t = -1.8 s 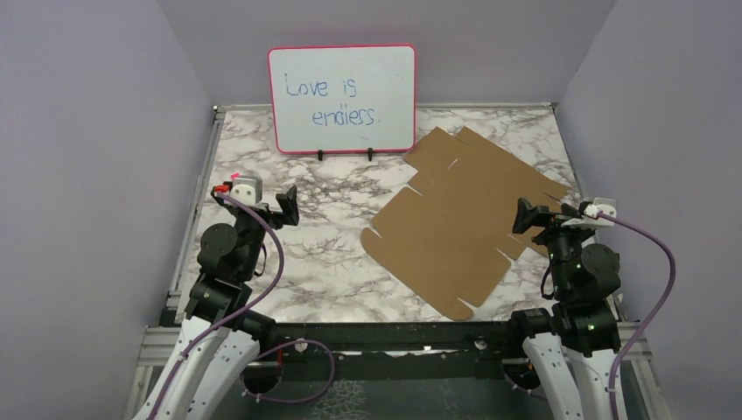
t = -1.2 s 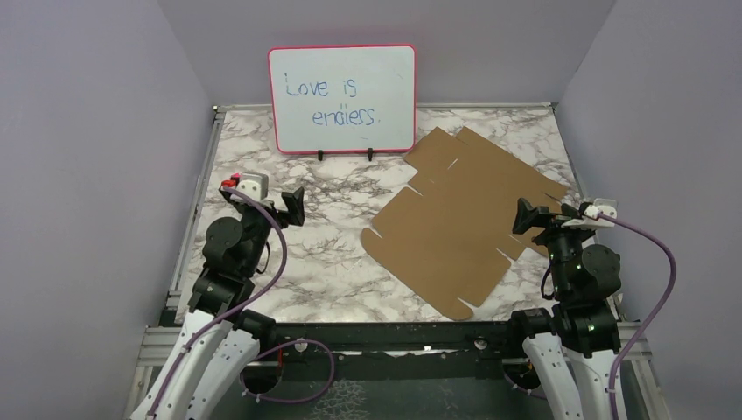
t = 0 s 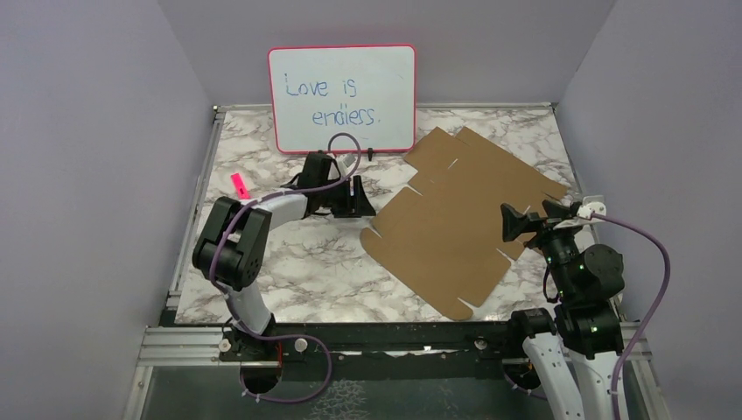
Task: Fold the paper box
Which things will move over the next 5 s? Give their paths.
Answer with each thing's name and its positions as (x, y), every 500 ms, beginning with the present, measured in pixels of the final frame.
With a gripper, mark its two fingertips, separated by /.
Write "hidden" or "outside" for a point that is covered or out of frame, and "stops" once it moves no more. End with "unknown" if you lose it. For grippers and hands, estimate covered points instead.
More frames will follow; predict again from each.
brown cardboard box blank: (463, 218) (462, 219) (460, 219) (439, 227) (422, 246) (419, 258) (419, 259) (419, 259) (419, 260) (412, 266) (403, 279)
robot's left gripper: (362, 214)/(375, 212) (376, 214)/(384, 213) (381, 219)/(381, 219) (359, 223)/(359, 223) (337, 256)/(337, 256) (320, 259)/(335, 253) (323, 202)/(344, 197) (342, 192)/(357, 188) (354, 187)/(362, 186) (352, 197)/(352, 197) (322, 222)/(323, 222)
robot's right gripper: (504, 203)/(543, 199) (502, 204)/(540, 200) (501, 204)/(539, 199) (500, 204)/(537, 199) (496, 204)/(533, 199) (480, 201)/(512, 201) (470, 213)/(499, 218) (463, 221)/(492, 225) (461, 221)/(489, 225) (461, 220)/(489, 224) (455, 223)/(482, 225)

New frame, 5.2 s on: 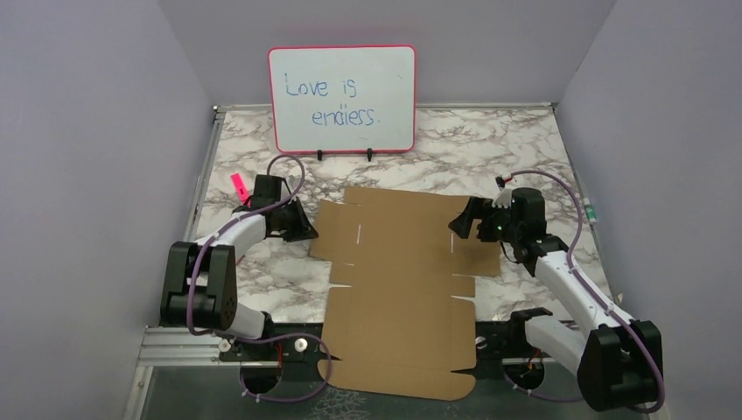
brown cardboard box blank: (401, 289) (399, 289) (399, 289) (399, 289) (396, 278) (394, 270) stops
robot's left gripper: (315, 234)/(316, 233) (295, 211)/(322, 203) (316, 194)/(338, 185) (328, 191)/(348, 183) (320, 191)/(340, 183) (317, 187)/(336, 178) (328, 185)/(344, 177) (337, 178)/(352, 171) (357, 176)/(372, 172) stops
robot's right gripper: (451, 224)/(477, 226) (451, 202)/(478, 205) (459, 205)/(480, 214) (459, 198)/(470, 205) (454, 194)/(454, 194) (451, 183)/(451, 183) (450, 182)/(450, 182) (451, 183)/(451, 183) (450, 181)/(451, 181) (443, 174)/(444, 174) (433, 176)/(434, 176)

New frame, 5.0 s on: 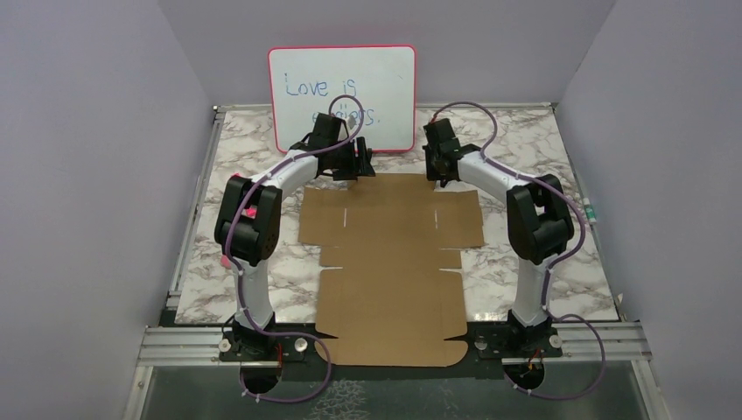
brown cardboard box blank: (391, 267) (391, 267) (391, 267) (391, 267) (391, 267) (391, 267) (390, 267) (388, 268) (380, 267) (374, 267) (370, 267)
robot's left gripper: (357, 177)/(374, 174) (325, 167)/(347, 161) (286, 199)/(309, 190) (291, 215)/(310, 206) (299, 218)/(313, 211) (309, 216)/(311, 215) (315, 215)/(317, 215) (320, 212)/(321, 212) (324, 204)/(328, 205) (318, 204)/(332, 208) (317, 201)/(338, 207)
robot's right gripper: (433, 175)/(434, 175) (431, 168)/(445, 167) (463, 191)/(479, 194) (475, 207)/(487, 215) (471, 211)/(479, 218) (471, 212)/(474, 214) (463, 211)/(464, 211) (458, 214)/(459, 214) (447, 212)/(448, 212) (437, 208)/(442, 208) (427, 208)/(438, 208)

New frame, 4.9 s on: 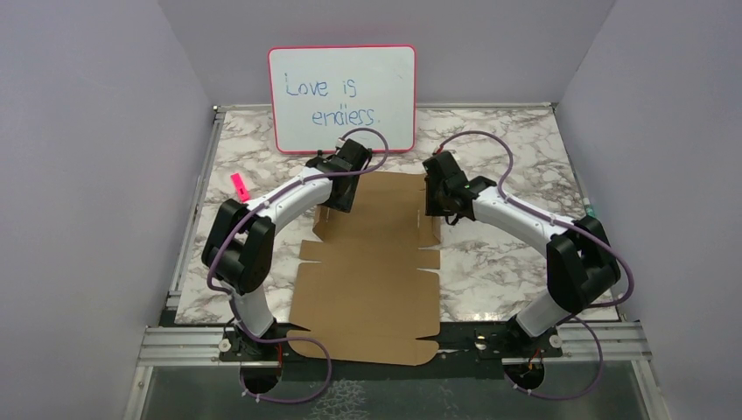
brown cardboard box blank: (370, 267) (370, 266) (370, 263) (370, 263) (380, 255) stops
robot's left gripper: (319, 202)/(338, 208) (300, 194)/(327, 196) (278, 232)/(307, 226) (302, 248)/(326, 238) (313, 242)/(336, 232) (309, 244)/(333, 234) (315, 247)/(336, 239) (329, 244)/(349, 241) stops
robot's right gripper: (428, 209)/(435, 209) (429, 203)/(451, 203) (425, 228)/(449, 227) (418, 248)/(441, 249) (424, 230)/(447, 232) (436, 238)/(459, 241) (429, 245)/(448, 248) (426, 243)/(444, 246) (424, 236)/(443, 239) (433, 250)/(454, 254) (425, 247)/(443, 251)

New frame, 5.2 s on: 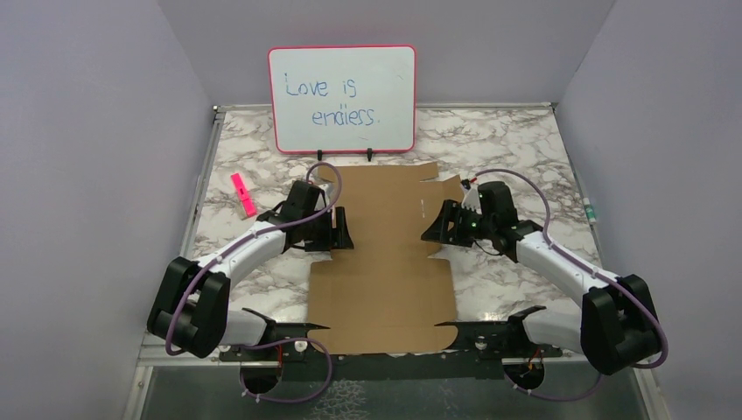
robot's left gripper: (332, 248)/(353, 246) (335, 247)/(356, 245) (335, 247)/(356, 245) (335, 247)/(356, 245) (336, 247)/(357, 245) (335, 246)/(358, 245) (311, 184)/(337, 180) (313, 165)/(332, 161) (319, 164)/(324, 163) (327, 170)/(327, 170) (345, 176)/(345, 176)
robot's right gripper: (423, 237)/(439, 240) (428, 238)/(446, 242) (435, 246)/(454, 251) (427, 247)/(441, 250) (421, 245)/(433, 247) (413, 244)/(428, 246) (415, 224)/(434, 222) (410, 213)/(429, 207) (406, 212)/(425, 205) (403, 198)/(422, 188) (395, 176)/(414, 158)

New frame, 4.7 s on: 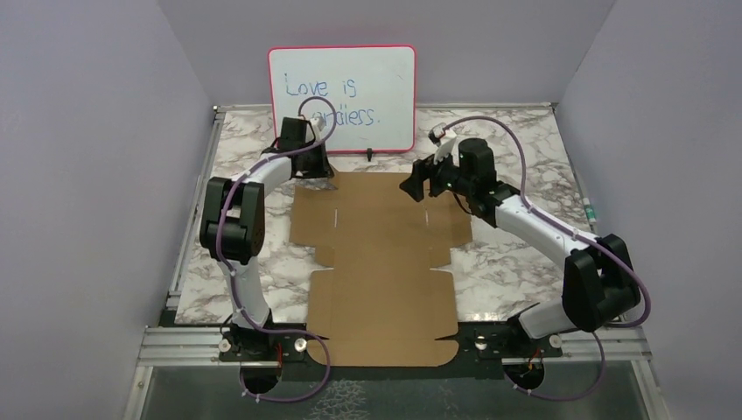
brown cardboard box blank: (381, 266) (384, 268) (386, 256) (385, 248) (385, 241) (393, 238) (401, 236) (409, 220) (405, 225) (410, 222) (414, 221)
robot's left gripper: (333, 173)/(333, 173) (345, 170)/(345, 170) (348, 157)/(348, 157) (350, 148)/(350, 148) (349, 147)/(351, 148) (320, 132)/(341, 135) (293, 148)/(316, 144) (301, 153)/(321, 147) (317, 154)/(326, 151) (334, 164)/(335, 164) (345, 173)/(345, 173)
robot's right gripper: (400, 186)/(419, 173) (393, 170)/(410, 150) (398, 171)/(408, 151) (400, 167)/(404, 156) (403, 157)/(403, 157) (404, 154)/(404, 153) (410, 153)/(410, 152) (411, 147)/(411, 146) (411, 151)/(411, 151) (411, 148)/(411, 147) (406, 146)/(406, 146)

